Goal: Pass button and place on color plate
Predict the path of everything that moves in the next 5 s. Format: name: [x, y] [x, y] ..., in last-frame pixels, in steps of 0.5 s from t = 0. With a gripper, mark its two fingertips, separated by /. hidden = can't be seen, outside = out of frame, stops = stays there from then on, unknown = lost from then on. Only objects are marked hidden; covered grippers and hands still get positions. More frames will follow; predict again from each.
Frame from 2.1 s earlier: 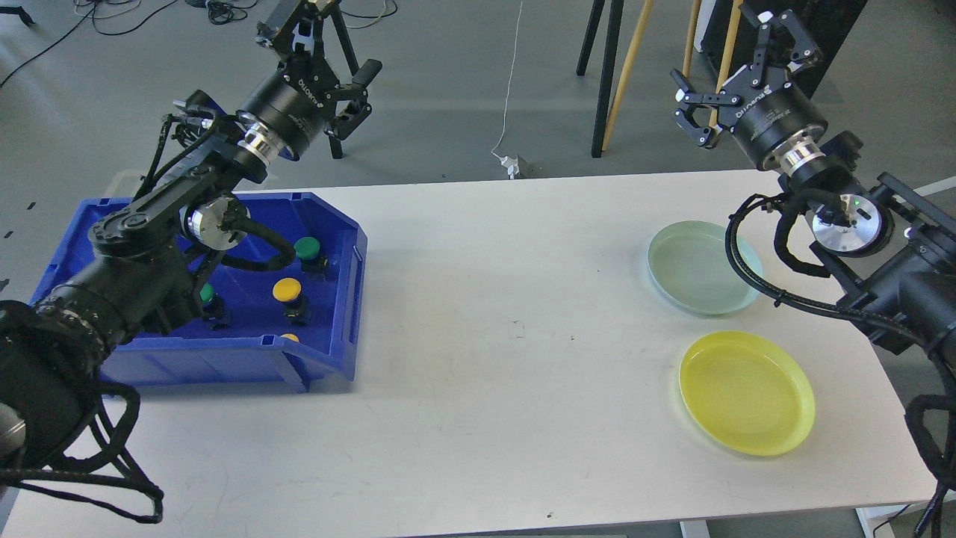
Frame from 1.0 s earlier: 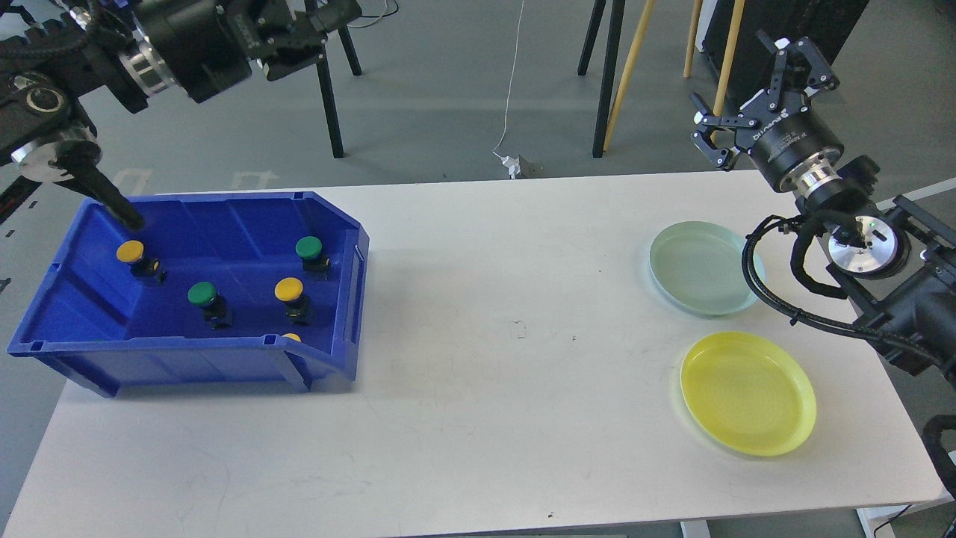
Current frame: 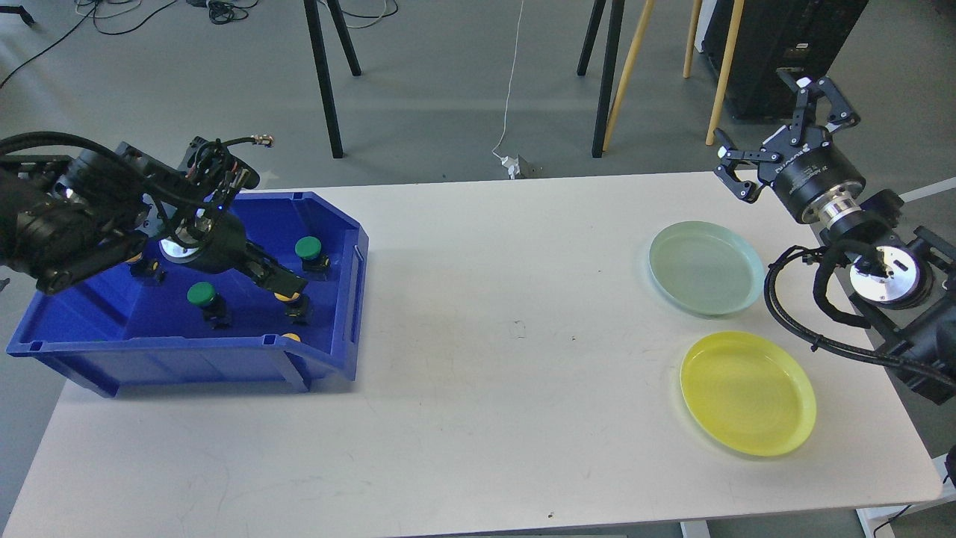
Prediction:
yellow push button: [293, 300] [293, 300] [296, 299] [310, 290] [423, 229] [522, 180] [558, 182] [567, 180] [567, 176] [622, 206] [755, 327]
robot's left gripper: [292, 284]/[249, 255] [306, 302]/[266, 274] [296, 299]/[270, 281] [283, 289]/[279, 286] [303, 196]/[299, 194] [526, 169]/[523, 173] [544, 179]/[541, 182] [543, 178]/[540, 182] [549, 174]/[532, 196] [525, 118]/[509, 161] [457, 111]/[442, 154]
robot's right gripper: [781, 75]/[721, 127] [785, 82]/[725, 134] [784, 91]/[725, 142] [783, 96]/[725, 147] [790, 92]/[731, 144] [707, 117]/[670, 185] [604, 145]/[575, 213] [578, 160]/[572, 175] [580, 166]/[580, 166] [613, 163]/[613, 163] [768, 352]/[768, 352]

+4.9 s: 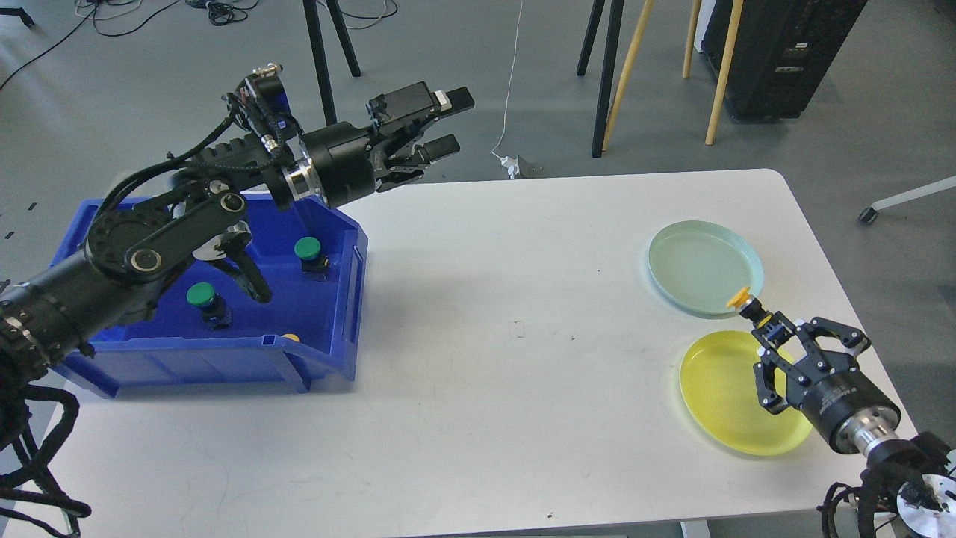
yellow push button: [759, 317] [736, 376] stops
green push button: [208, 305] [208, 305] [208, 305] [209, 305] [210, 305] [217, 298] [322, 240] [530, 187] [565, 174] [554, 172] [550, 175]
robot's left gripper: [463, 109]/[450, 154] [330, 148]/[286, 142] [223, 287]/[177, 254] [212, 312]/[165, 285] [218, 311]/[180, 290] [197, 295]/[196, 294] [294, 195]/[293, 194] [525, 170]/[524, 171] [533, 170]/[531, 171] [527, 170]/[526, 172] [527, 166]/[513, 179]
robot's right gripper: [767, 320]/[766, 320] [776, 362]/[724, 402] [811, 248]/[747, 288] [817, 172]/[748, 217] [819, 178]/[750, 223] [816, 185]/[748, 230] [817, 180]/[758, 235] [664, 146]/[639, 211] [575, 142]/[555, 207] [557, 149]/[547, 179] [552, 165]/[552, 165]

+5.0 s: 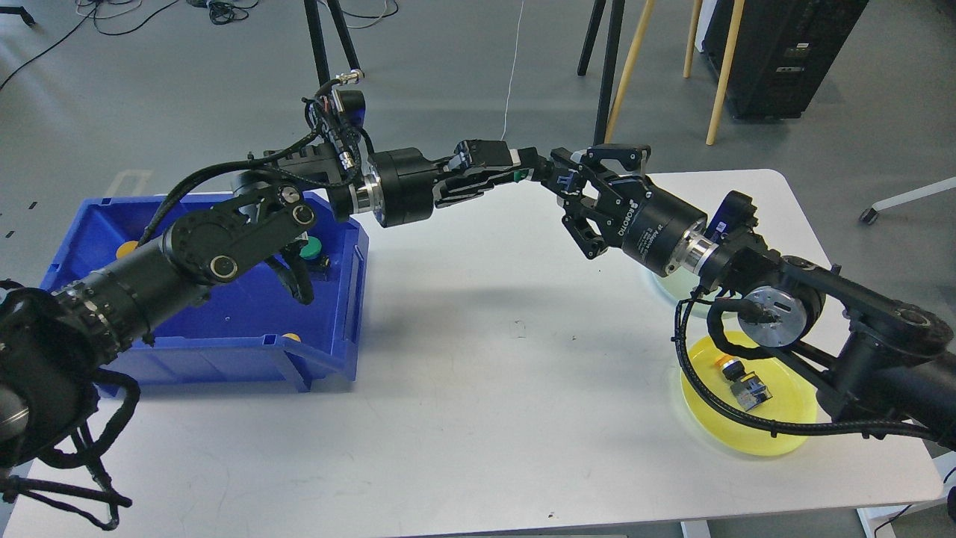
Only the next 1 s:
green push button: [550, 175] [627, 170] [703, 273]
robot's left gripper: [527, 162]/[509, 180] [512, 123]/[492, 161] [514, 123]/[494, 162]
robot's right gripper: [553, 164]/[552, 164] [635, 171]/[634, 172] [718, 259]/[700, 290]

